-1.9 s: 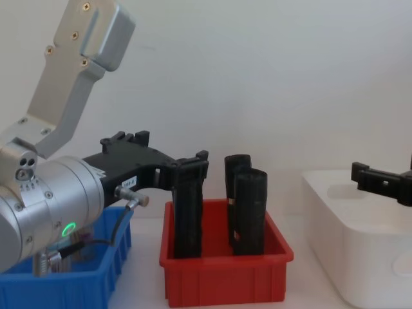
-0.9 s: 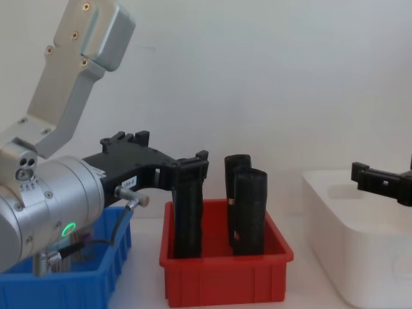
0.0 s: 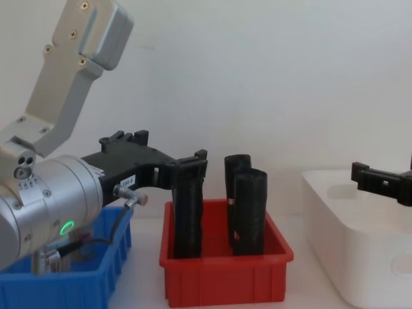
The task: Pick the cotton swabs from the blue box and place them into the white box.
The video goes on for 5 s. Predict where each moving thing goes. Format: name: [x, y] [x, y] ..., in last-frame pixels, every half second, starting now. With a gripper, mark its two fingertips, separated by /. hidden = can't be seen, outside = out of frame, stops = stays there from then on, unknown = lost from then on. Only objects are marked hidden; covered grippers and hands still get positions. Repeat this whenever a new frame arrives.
clear swab jar with light blue lid: [53, 262] [53, 262] [53, 262] [53, 262] [53, 262] [53, 262] [53, 261] [59, 244] [77, 201] [110, 169] [140, 150]
left gripper: [202, 160]/[142, 138] [178, 163]/[121, 145] [141, 182]/[88, 170] [107, 205]/[55, 198] [86, 224]/[35, 217] [76, 236]/[26, 230] [72, 241]/[36, 237] [77, 222]/[42, 220] [97, 176]/[62, 171] [131, 141]/[99, 135] [161, 120]/[131, 115]

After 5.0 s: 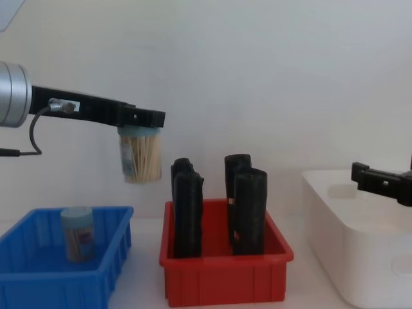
clear swab jar with light blue lid: [140, 150] [149, 144] [153, 143] [153, 142] [153, 142] [153, 142] [153, 142] [145, 142] [149, 143] [167, 141] [210, 132]
left gripper: [161, 120]/[131, 115] [171, 113]/[141, 109] [174, 111]/[144, 107] [175, 110]/[145, 106] [175, 110]/[145, 106] [175, 110]/[145, 106] [175, 110]/[145, 106] [177, 111]/[139, 105] [181, 111]/[131, 104] stops
right gripper: [357, 172]/[411, 162] [324, 173]/[381, 159] [260, 173]/[314, 152] [201, 174]/[252, 148] [168, 173]/[217, 147] [140, 169]/[189, 145] [129, 164]/[169, 147] [118, 163]/[156, 148] [123, 164]/[161, 149] [143, 164]/[179, 149] [186, 153]/[223, 142]

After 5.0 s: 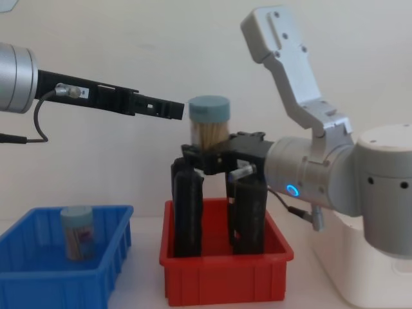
clear swab jar with light blue lid: [210, 132] [279, 138] [348, 144] [400, 154] [384, 181] [367, 208] [354, 231] [357, 235] [360, 239] stops
left gripper: [181, 111]/[131, 104] [181, 111]/[131, 104] [181, 111]/[131, 104] [181, 111]/[131, 104] [181, 111]/[131, 104] [181, 111]/[131, 104] [181, 112]/[131, 104] [182, 117]/[133, 108] [183, 122]/[135, 112] [187, 131]/[138, 118] [195, 146]/[142, 127]
right gripper: [186, 153]/[223, 142] [255, 158]/[290, 149] [324, 164]/[358, 156] [378, 168]/[411, 162] [370, 171]/[409, 163] [362, 173]/[407, 164] [357, 172]/[406, 162] [362, 161]/[408, 153] [367, 151]/[411, 144] [368, 149]/[411, 142] [364, 159]/[411, 152]

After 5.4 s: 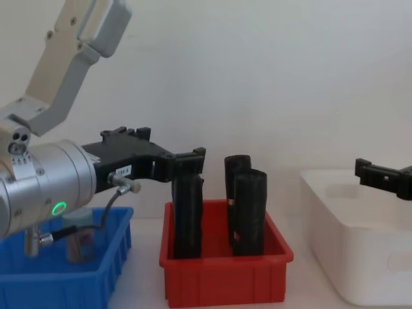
black roll of bags: [250, 217] [250, 217] [250, 217] [250, 217] [250, 217] [250, 217] [250, 217] [248, 216] [252, 197] [279, 158] [319, 113]
right gripper: [360, 168]/[411, 159] [359, 170]/[411, 161] [356, 173]/[411, 163] [338, 182]/[395, 171] [299, 198]/[349, 184] [258, 204]/[303, 188] [234, 206]/[276, 189] [230, 203]/[263, 190] [236, 180]/[266, 169] [263, 137]/[295, 127] [302, 90]/[336, 82]

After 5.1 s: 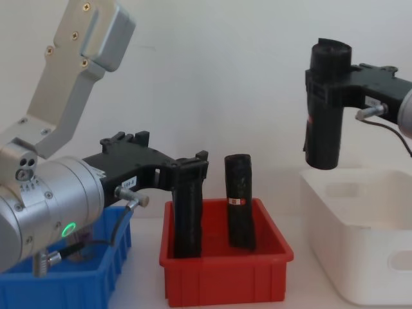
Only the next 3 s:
black roll of bags: [327, 104] [373, 120] [379, 190] [392, 225] [399, 247] stops
right gripper: [310, 80]/[344, 73] [356, 93]/[391, 88] [360, 118]/[398, 108] [356, 124]/[403, 112] [353, 128]/[406, 114] stops

